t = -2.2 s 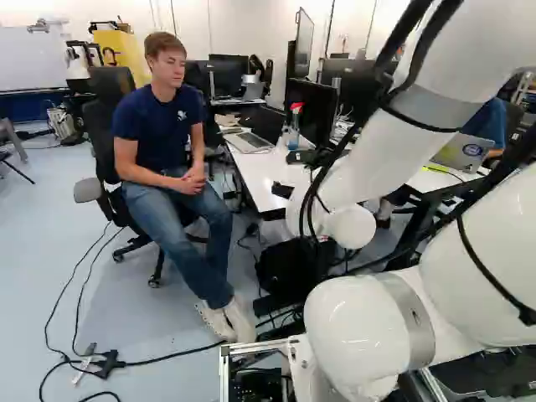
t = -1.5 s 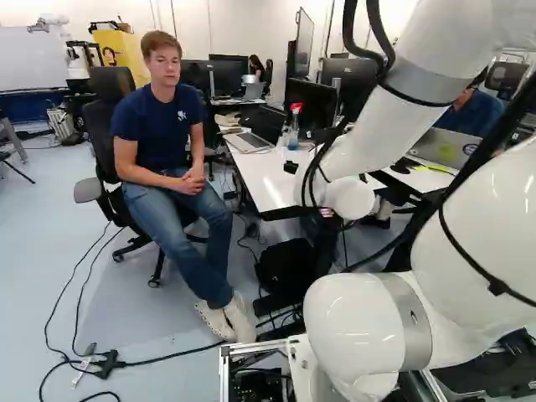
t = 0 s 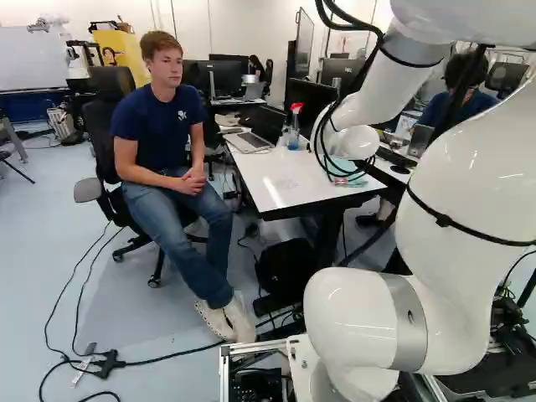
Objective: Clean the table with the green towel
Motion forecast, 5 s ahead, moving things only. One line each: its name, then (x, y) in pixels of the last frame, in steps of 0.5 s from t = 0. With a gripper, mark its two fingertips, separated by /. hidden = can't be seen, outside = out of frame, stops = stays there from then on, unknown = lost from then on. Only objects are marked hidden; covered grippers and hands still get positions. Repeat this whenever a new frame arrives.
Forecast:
robot's right gripper: (313, 149)/(346, 153) (317, 148)/(350, 154) (318, 147)/(350, 153) (320, 147)/(350, 153) (324, 152)/(354, 158) (324, 153)/(354, 159) (323, 160)/(352, 166) (322, 163)/(351, 169) (326, 165)/(346, 169) (334, 167)/(337, 168) (336, 161)/(338, 162)

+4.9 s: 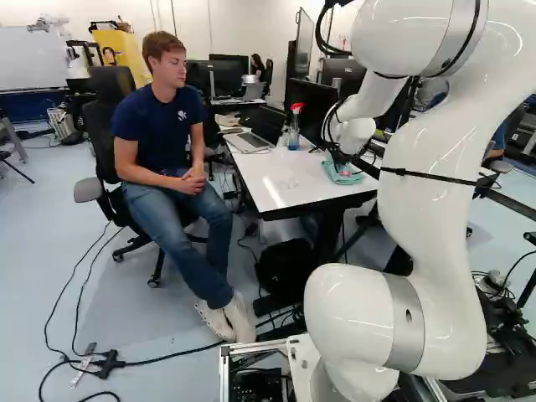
green towel: (343, 171) (341, 167) (332, 162) (321, 162) (311, 163) (300, 164) (293, 166) (288, 169) (286, 173) (286, 177) (286, 181)
robot's right gripper: (336, 163)/(338, 163) (336, 155)/(339, 156) (328, 149)/(330, 150) (317, 149)/(320, 150) (307, 150)/(309, 150) (295, 150)/(298, 151) (285, 152)/(287, 152) (280, 155)/(283, 156) (280, 162)/(283, 162) (280, 170)/(283, 170) (281, 175)/(283, 175)

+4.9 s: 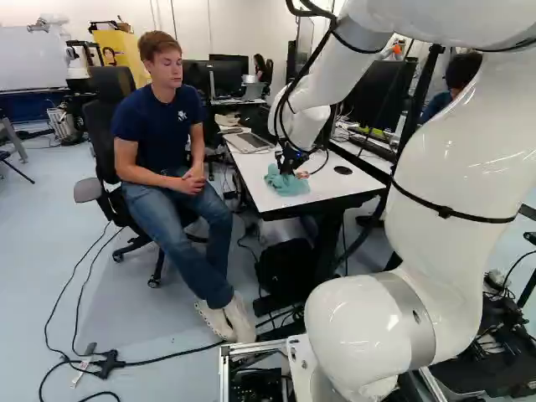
green towel: (286, 181) (286, 181) (286, 182) (286, 182) (286, 182) (286, 181) (286, 181) (286, 182) (286, 182) (290, 182) (299, 184)
robot's right gripper: (281, 175)/(283, 175) (281, 175)/(283, 175) (280, 181)/(283, 181) (280, 182)/(283, 182) (280, 179)/(283, 179) (280, 178)/(283, 178) (281, 174)/(283, 174) (281, 176)/(283, 176) (281, 176)/(283, 176) (284, 176)/(286, 176) (296, 177)/(299, 177)

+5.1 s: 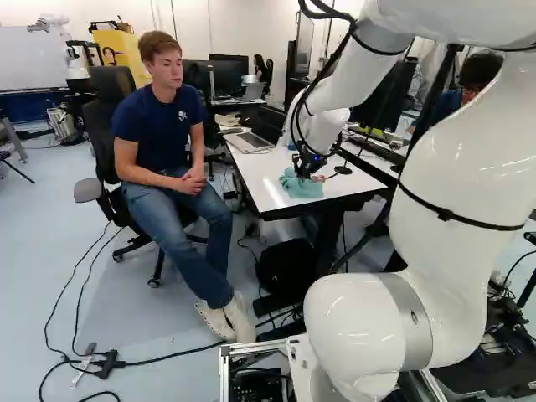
green towel: (301, 184) (297, 184) (286, 183) (276, 183) (278, 188) (289, 187) (300, 186) (297, 182) (290, 180) (282, 182) (284, 184)
robot's right gripper: (298, 178)/(300, 179) (291, 178)/(294, 178) (278, 175)/(280, 175) (267, 177)/(270, 177) (272, 183)/(274, 183) (285, 184)/(287, 184) (296, 181)/(299, 181) (294, 175)/(296, 175) (283, 172)/(285, 172) (272, 174)/(274, 174) (277, 179)/(279, 179)

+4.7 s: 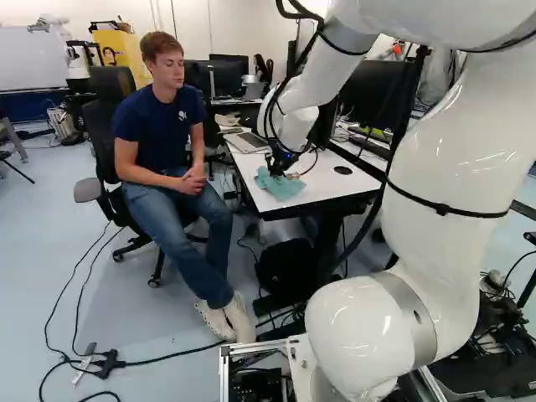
green towel: (279, 183) (288, 185) (298, 186) (306, 184) (301, 179) (292, 174) (282, 174) (276, 179) (280, 183) (287, 186) (288, 185)
robot's right gripper: (271, 176)/(273, 176) (282, 180)/(285, 180) (295, 180)/(297, 180) (304, 177)/(306, 177) (297, 171)/(299, 172) (286, 167)/(288, 167) (275, 167)/(277, 167) (267, 171)/(269, 171) (270, 177)/(272, 177) (283, 180)/(285, 180) (293, 181)/(295, 182)

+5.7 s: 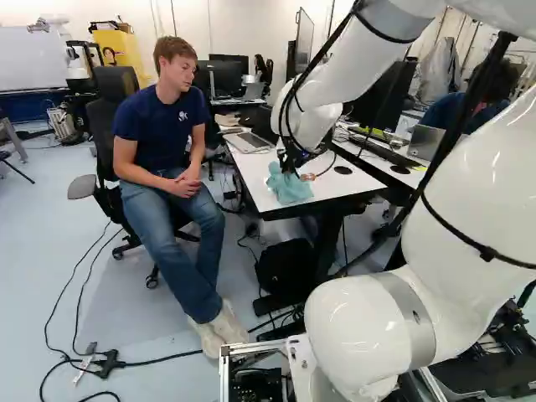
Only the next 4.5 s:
green towel: (288, 184) (283, 177) (280, 172) (277, 170) (276, 170) (274, 169) (274, 169) (275, 169) (276, 168) (280, 166)
robot's right gripper: (282, 173)/(285, 173) (279, 165)/(281, 165) (275, 160)/(278, 161) (272, 161)/(275, 162) (270, 160)/(273, 160) (271, 158)/(274, 159) (271, 158)/(274, 159) (272, 157)/(275, 158) (273, 156)/(276, 157) (277, 155)/(279, 156)

